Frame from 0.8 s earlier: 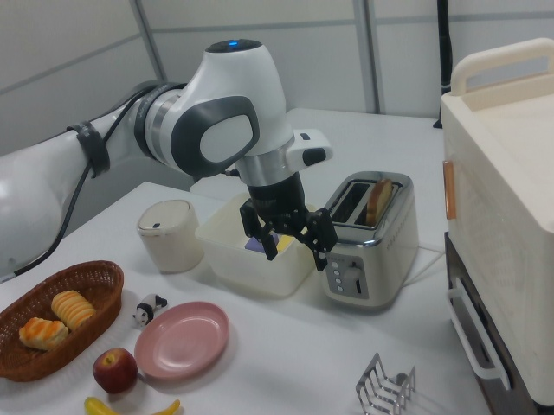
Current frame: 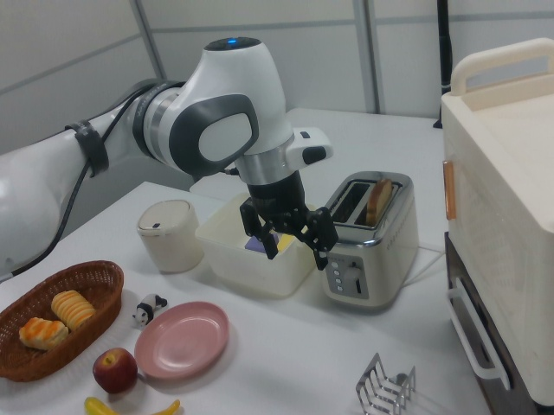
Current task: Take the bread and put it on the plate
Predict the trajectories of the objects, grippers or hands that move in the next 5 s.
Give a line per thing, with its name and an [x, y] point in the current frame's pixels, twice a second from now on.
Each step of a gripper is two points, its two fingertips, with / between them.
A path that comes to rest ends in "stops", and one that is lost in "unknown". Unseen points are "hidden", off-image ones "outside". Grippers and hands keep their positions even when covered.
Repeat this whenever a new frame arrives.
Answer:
gripper: [323, 266]/[277, 257] [323, 266]/[277, 257] [323, 266]/[277, 257] [325, 264]/[279, 255] [344, 245]/[303, 233] [363, 227]/[324, 213] [373, 215]/[337, 196] [382, 206]/[347, 187] [388, 211]/[353, 192] [390, 216]/[355, 201] [379, 211]/[367, 206]

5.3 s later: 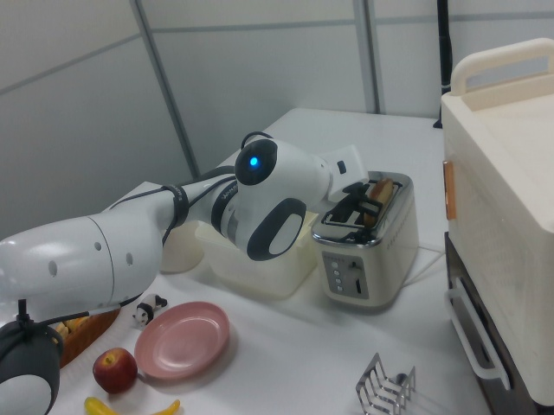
slice of toast bread: [378, 216] [379, 199] [363, 174] [330, 150] [267, 202] [203, 254] [167, 295] [177, 318] [187, 340] stops
gripper: [375, 209]/[371, 207] [377, 200]/[373, 198] [370, 143]/[366, 141] [323, 139]/[319, 137] [247, 212]/[243, 210] [199, 249]/[195, 247] [163, 273]/[159, 271] [158, 295]/[151, 292] [194, 295]/[154, 284] [241, 276]/[198, 267] [294, 284]/[249, 269]

